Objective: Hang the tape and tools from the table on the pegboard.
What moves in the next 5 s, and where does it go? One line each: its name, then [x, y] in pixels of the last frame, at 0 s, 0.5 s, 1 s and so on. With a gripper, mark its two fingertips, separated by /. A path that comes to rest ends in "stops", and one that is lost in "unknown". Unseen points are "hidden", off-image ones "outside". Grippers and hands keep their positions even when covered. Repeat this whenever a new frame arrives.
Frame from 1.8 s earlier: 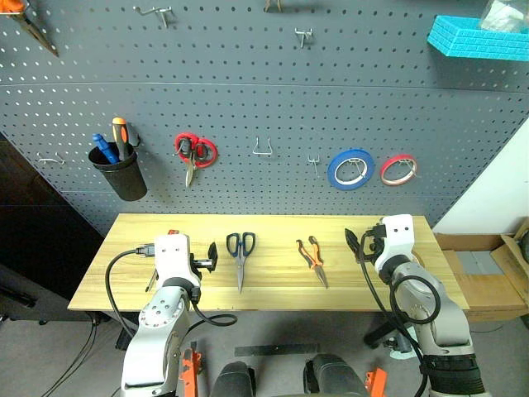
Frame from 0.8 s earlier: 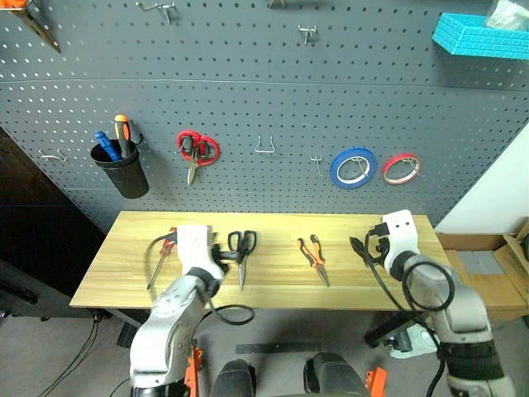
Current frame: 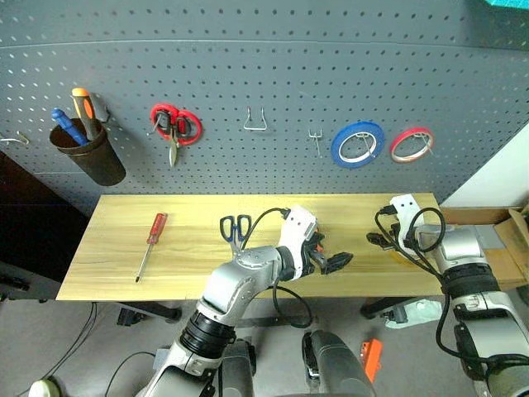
yellow tape roll: [403, 251] [407, 248] [407, 246] [407, 244] [374, 206] [345, 174] [327, 173] [309, 173] [311, 179] [311, 175] [319, 158]
orange and black pliers: [315, 246] [317, 242] [316, 241] [316, 239] [314, 249] [311, 258] [311, 260] [310, 262] [311, 262] [310, 257] [314, 246]
blue-handled scissors: [236, 241] [235, 237] [235, 236] [235, 235] [237, 245] [238, 255] [238, 257] [237, 259] [239, 259] [237, 254] [237, 242]
red-handled screwdriver: [152, 242] [151, 239] [149, 238] [148, 237] [155, 246] [158, 256] [158, 258] [158, 260] [160, 259] [157, 256] [153, 243]
left gripper: [318, 232]/[353, 256] [319, 233]/[352, 258] [314, 234]/[347, 258] [310, 234]/[342, 257] [265, 211]/[297, 226] [238, 194]/[271, 205] [245, 190]/[278, 201] [252, 185]/[284, 197] [248, 202]/[280, 212] [248, 235]/[279, 243] [254, 252]/[285, 252]
right gripper: [367, 237]/[395, 226] [376, 238]/[401, 227] [382, 239]/[401, 229] [388, 241]/[402, 231] [353, 218]/[363, 211] [323, 194]/[334, 187] [308, 192]/[317, 185] [292, 189]/[301, 183] [300, 209]/[322, 197] [312, 228]/[339, 211] [309, 233]/[330, 213]

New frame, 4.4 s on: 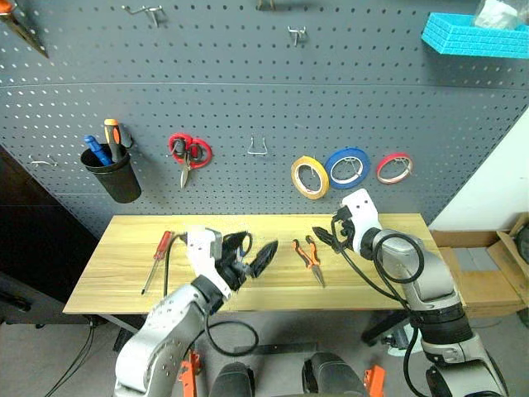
yellow tape roll: [310, 178] [317, 161] [323, 148] [323, 145] [323, 144] [324, 144] [329, 147] [327, 162] [323, 172] hidden hidden
orange and black pliers: [309, 259] [313, 248] [317, 239] [317, 237] [317, 236] [317, 235] [317, 235] [286, 197] [266, 148] [265, 117] [271, 84]
blue-handled scissors: [237, 256] [237, 244] [237, 234] [237, 232] [236, 232] [237, 231] [239, 232] [242, 242] [242, 249] [243, 250] [246, 246]
red-handled screwdriver: [158, 259] [154, 246] [151, 235] [150, 233] [150, 232] [150, 231] [153, 232] [159, 241] [159, 249] hidden hidden
left gripper: [247, 232]/[278, 241] [253, 249]/[284, 250] [257, 263]/[288, 259] [257, 266]/[288, 262] [257, 270]/[287, 266] [253, 267]/[283, 262] [232, 252]/[265, 251] [201, 213]/[243, 217] [188, 179]/[234, 184] [190, 171]/[235, 175] [195, 175]/[238, 179]
right gripper: [312, 227]/[341, 211] [310, 232]/[332, 213] [307, 236]/[323, 215] [305, 236]/[321, 219] [305, 237]/[318, 225] [312, 238]/[319, 231] [312, 239]/[320, 233] [279, 202]/[290, 196] [258, 155]/[269, 149] [255, 126]/[267, 120] [261, 98]/[274, 93]

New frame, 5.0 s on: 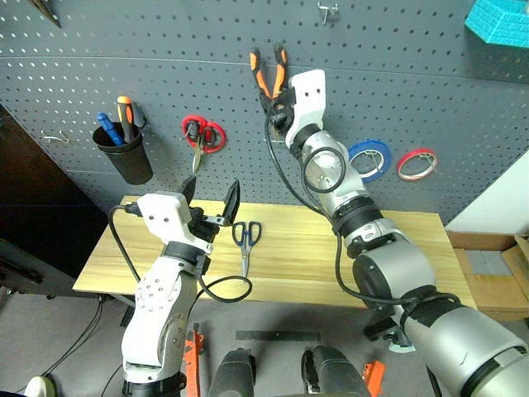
yellow tape roll: hidden hidden [331, 155] [331, 155] [329, 154] [327, 154] [325, 153] [323, 149] [318, 144] stops
orange and black pliers: [271, 84] [275, 97] [276, 108] [266, 112] [264, 112] [263, 111] [260, 109] [256, 105] [247, 99] stops
blue-handled scissors: [246, 246] [246, 241] [246, 236] [245, 236] [243, 237] [243, 236] [241, 235] [239, 234] stops
red-handled screwdriver: hidden hidden hidden hidden hidden [162, 233] [159, 233] [155, 232] [149, 232] stops
left gripper: [195, 175]/[238, 179] [190, 181]/[233, 185] [185, 184]/[229, 188] [186, 182]/[230, 185] [188, 195]/[232, 195] [203, 231]/[246, 227] [219, 243]/[258, 241] [223, 251]/[261, 248] [218, 247]/[256, 245] [212, 246]/[248, 245] [220, 248]/[245, 246]
right gripper: [261, 98]/[274, 93] [265, 110]/[278, 106] [267, 122]/[282, 115] [264, 129]/[291, 116] [280, 155]/[314, 137] [292, 231]/[305, 197] [295, 258]/[299, 221] [298, 264]/[300, 228] [298, 265]/[302, 230] [297, 259]/[303, 225] [295, 254]/[303, 220]

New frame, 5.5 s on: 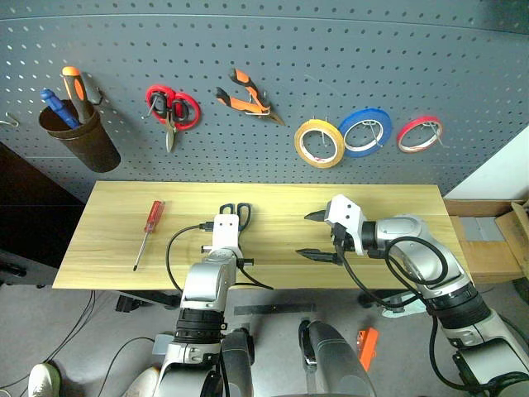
yellow tape roll: [319, 144] [319, 151] [319, 159] [318, 168] [315, 172] [315, 172] [314, 173] [314, 174] [313, 174] [311, 174] [315, 160]
orange and black pliers: [249, 98] [252, 108] [257, 119] [259, 130] [258, 136] [258, 136] [257, 137] [257, 137] [256, 137] [254, 138] [252, 120]
blue-handled scissors: [235, 231] [215, 207] [196, 178] [178, 155] [180, 165] [180, 165] [184, 165] [188, 165] [192, 160] [190, 161] [182, 145]
red-handled screwdriver: [150, 232] [153, 237] [156, 243] [159, 250] hidden hidden hidden hidden hidden hidden hidden
left gripper: [230, 246]/[236, 246] [211, 227]/[218, 227] [191, 205]/[199, 205] [178, 186]/[185, 186] [183, 197]/[190, 196] [180, 196]/[190, 194] [178, 194]/[194, 191] [177, 193]/[197, 189] [165, 194]/[201, 191] [150, 203]/[199, 201] [126, 215]/[175, 213]
right gripper: [295, 251]/[303, 218] [289, 230]/[302, 199] [281, 203]/[301, 175] [269, 185]/[295, 159] [263, 197]/[288, 169] [263, 197]/[288, 169] [264, 197]/[288, 169] [264, 196]/[288, 168] [264, 199]/[288, 170] [263, 209]/[285, 179] [254, 226]/[275, 193]

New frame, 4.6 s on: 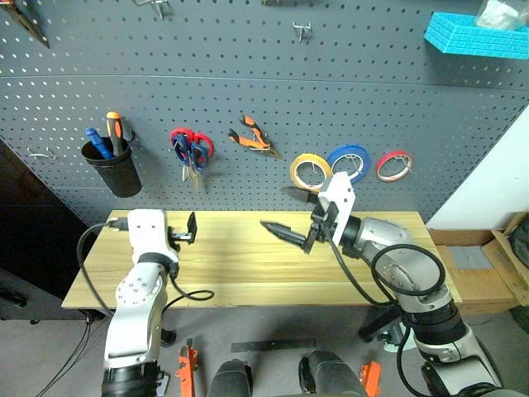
yellow tape roll: [311, 174] [316, 157] [321, 140] [322, 130] [324, 124] [324, 121] [324, 121] [325, 124] [321, 148] [320, 164] [325, 168]
orange and black pliers: [254, 138] [251, 116] [249, 93] [243, 80] [241, 71] [238, 67] [240, 67] [246, 71] [255, 103] [264, 123] [270, 125]
blue-handled scissors: [192, 161] [179, 141] [167, 121] [157, 109] [151, 101] [149, 98] [152, 98] [158, 99] [179, 126] [194, 142] [200, 142]
red-handled screwdriver: hidden hidden [146, 226] [141, 223] [136, 220] [136, 214] [155, 224] [178, 240] [75, 144] [30, 77] [73, 51]
left gripper: [143, 213]/[193, 211] [122, 216]/[171, 214] [100, 218]/[148, 217] [104, 214]/[148, 213] [116, 216]/[146, 215] [128, 211]/[143, 210] [152, 221]/[161, 221] [174, 240]/[184, 240] [72, 143]/[82, 142] [27, 76]/[38, 74] [70, 55]/[80, 52]
right gripper: [260, 222]/[281, 189] [252, 227]/[274, 194] [245, 231]/[266, 199] [253, 232]/[276, 202] [262, 231]/[286, 203] [268, 230]/[291, 202] [271, 229]/[293, 200] [275, 227]/[294, 198] [250, 182]/[275, 158] [234, 147]/[264, 127] [234, 127]/[268, 109]

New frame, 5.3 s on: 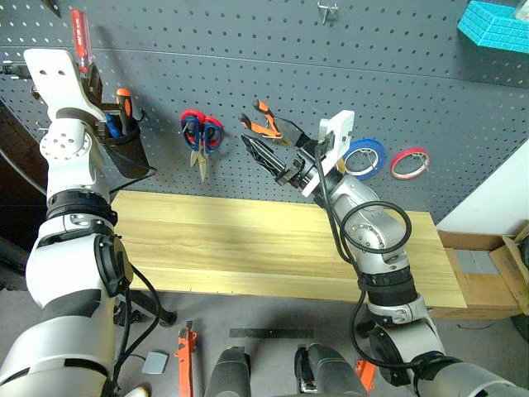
orange and black pliers: [269, 125] [269, 125] [267, 124] [264, 123] [265, 123] [266, 123] [266, 122] [266, 122] [266, 122] [268, 122] [257, 127]
blue-handled scissors: [202, 144] [202, 144] [198, 142] [197, 141] [197, 141] [197, 141] [198, 141] [199, 141] [199, 141] [203, 141] [191, 146]
red-handled screwdriver: [85, 63] [98, 68] [101, 65] [96, 97] [95, 105] [94, 114] [95, 121] [105, 124] [112, 126] [117, 127] [110, 134]
left gripper: [83, 66]/[93, 64] [97, 71]/[106, 69] [98, 68]/[108, 65] [95, 100]/[106, 98] [94, 110]/[105, 107] [93, 119]/[104, 116] [93, 127]/[106, 123] [86, 122]/[120, 120] [73, 115]/[124, 112] [93, 98]/[155, 94] [165, 224]/[211, 222]
right gripper: [241, 135]/[274, 117] [247, 136]/[280, 120] [255, 136]/[288, 121] [260, 141]/[294, 127] [254, 144]/[287, 128] [249, 147]/[281, 128] [242, 150]/[274, 129] [241, 149]/[272, 129] [240, 149]/[271, 129] [269, 145]/[303, 122] [326, 205]/[362, 198]

